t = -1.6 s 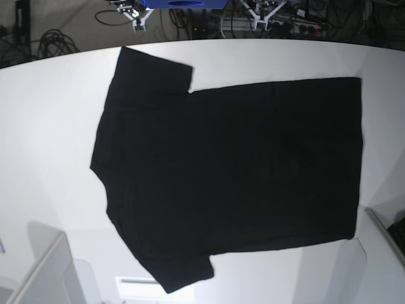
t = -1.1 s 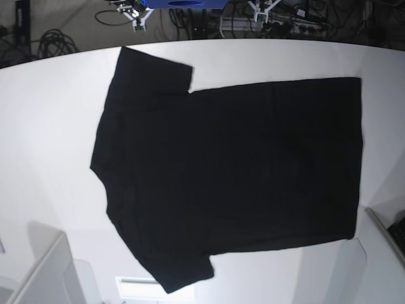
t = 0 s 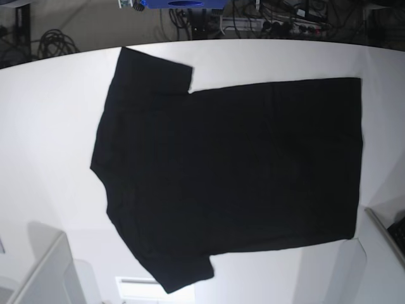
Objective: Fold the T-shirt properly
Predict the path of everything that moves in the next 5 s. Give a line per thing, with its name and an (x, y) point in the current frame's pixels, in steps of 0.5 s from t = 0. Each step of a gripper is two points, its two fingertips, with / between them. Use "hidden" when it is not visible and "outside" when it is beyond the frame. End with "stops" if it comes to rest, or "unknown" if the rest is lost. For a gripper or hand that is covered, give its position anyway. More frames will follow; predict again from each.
robot's left gripper: outside (299, 8)/(299, 8) (326, 41)/(326, 41) (361, 61)/(349, 64) (379, 74)/(358, 77) (380, 68)/(358, 69) (380, 68)/(358, 69) (378, 63)/(357, 66) (377, 69)/(357, 73) (365, 72)/(348, 79) (362, 86)/(346, 95)
robot's right gripper: outside (104, 5)/(103, 5) (78, 54)/(78, 54) (104, 89)/(104, 89) (106, 100)/(88, 94) (110, 94)/(92, 88) (123, 93)/(105, 88) (130, 92)/(113, 89) (125, 91)/(124, 91) stops

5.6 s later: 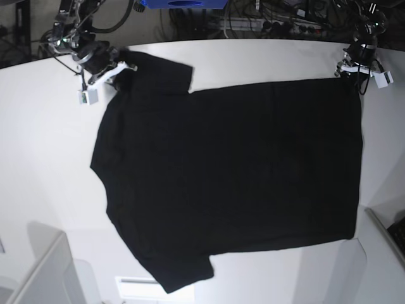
black T-shirt: (224, 168) (217, 161) (209, 153) (209, 146) (209, 147) (210, 151) (210, 159) (211, 166) (213, 170) (215, 173) (215, 174)
robot's left gripper: (351, 93)/(346, 96) (333, 92)/(333, 92) (332, 74)/(332, 74) (333, 67)/(333, 68) (333, 81)/(332, 81) (333, 90)/(333, 90) (335, 98)/(335, 98) (343, 107)/(342, 107) (347, 115)/(347, 116) (348, 123)/(347, 123) (350, 132)/(350, 132)
robot's right gripper: (123, 90)/(122, 90) (108, 88)/(108, 88) (101, 77)/(101, 77) (98, 75)/(97, 75) (97, 89)/(97, 89) (94, 107)/(93, 107) (94, 125)/(93, 125) (98, 133)/(97, 133) (100, 146)/(99, 146) (105, 155)/(105, 155) (106, 166)/(105, 166)

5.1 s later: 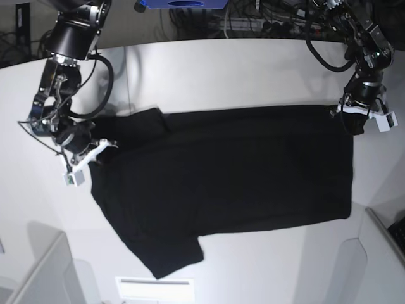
black T-shirt: (215, 175) (215, 175) (215, 176) (215, 176) (215, 176) (215, 176) (215, 176) (215, 176) (215, 175) (214, 169) (213, 154)
robot's left gripper: (350, 134)/(350, 135) (347, 141)/(346, 142) (341, 147)/(341, 147) (342, 149)/(341, 149) (384, 139)/(366, 155) (361, 103)/(344, 117) (355, 115)/(339, 130) (348, 121)/(341, 128) (343, 122)/(342, 123) (346, 116)/(345, 116) (346, 99)/(345, 100)
robot's right gripper: (107, 166)/(106, 165) (121, 175)/(121, 175) (121, 179)/(120, 179) (125, 179)/(117, 177) (84, 188)/(75, 182) (85, 143)/(73, 133) (88, 137)/(80, 124) (84, 146)/(78, 135) (74, 146)/(73, 145) (70, 137)/(70, 136) (66, 123)/(65, 122)

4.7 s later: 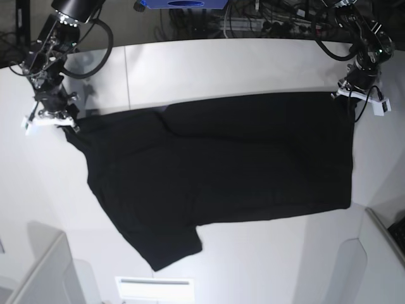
black T-shirt: (213, 166) (213, 146) (210, 134) (207, 125) (206, 123) stops
robot's left gripper: (346, 111)/(345, 112) (345, 90)/(344, 90) (343, 78)/(342, 78) (341, 74)/(340, 75) (341, 70)/(340, 70) (382, 73)/(365, 81) (371, 120)/(367, 120) (372, 141)/(371, 141) (365, 141)/(364, 141) stops
robot's right gripper: (67, 134)/(66, 133) (66, 112)/(65, 111) (65, 95)/(64, 94) (62, 73)/(61, 72) (64, 72)/(60, 67) (52, 86)/(43, 74) (75, 151)/(60, 144) (98, 182)/(83, 176) (98, 203)/(83, 194) (119, 211)/(101, 203) (121, 207)/(106, 203)

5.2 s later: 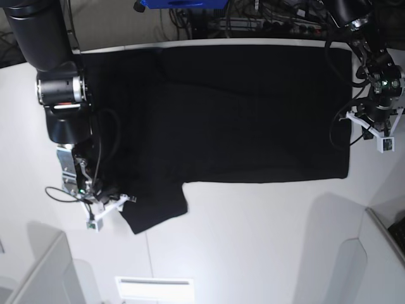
black T-shirt: (206, 122) (206, 122) (206, 122) (206, 122) (206, 122) (206, 122) (206, 122) (206, 121) (205, 120) (204, 115) (204, 108)
robot's left gripper: (365, 139)/(365, 139) (374, 149)/(353, 154) (372, 164)/(349, 174) (354, 176)/(331, 184) (352, 177)/(334, 184) (340, 179)/(340, 179) (342, 174)/(341, 175) (350, 185)/(349, 185) (349, 178)/(348, 178) (356, 161)/(355, 161) (352, 150)/(351, 150)
robot's right gripper: (123, 207)/(109, 203) (117, 204)/(117, 204) (117, 204)/(117, 204) (117, 204)/(117, 204) (117, 204)/(117, 204) (117, 205)/(116, 205) (116, 206)/(115, 206) (114, 213)/(113, 213) (111, 209)/(111, 209) (102, 198)/(102, 198) (101, 183)/(101, 182)

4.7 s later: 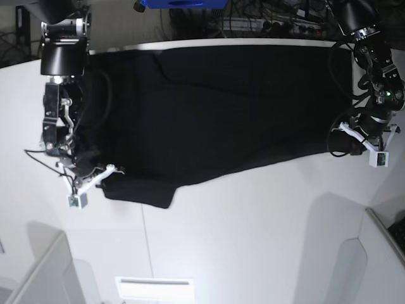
black T-shirt: (204, 113) (204, 105) (204, 98) (204, 95) (204, 92) stops
robot's left gripper: (353, 155)/(352, 155) (357, 144)/(356, 144) (351, 135)/(350, 135) (358, 127)/(357, 127) (357, 124)/(357, 124) (356, 116)/(355, 116) (355, 109)/(354, 109) (353, 105)/(352, 105) (361, 98)/(345, 97) (347, 106)/(347, 106) (343, 98)/(343, 98)
robot's right gripper: (105, 191)/(104, 191) (99, 179)/(99, 179) (86, 169)/(85, 169) (84, 154)/(83, 154) (76, 138)/(75, 138) (77, 120)/(77, 119) (75, 102)/(74, 102) (76, 97)/(75, 97) (80, 99)/(71, 95) (83, 141)/(83, 141) (74, 140)/(74, 140)

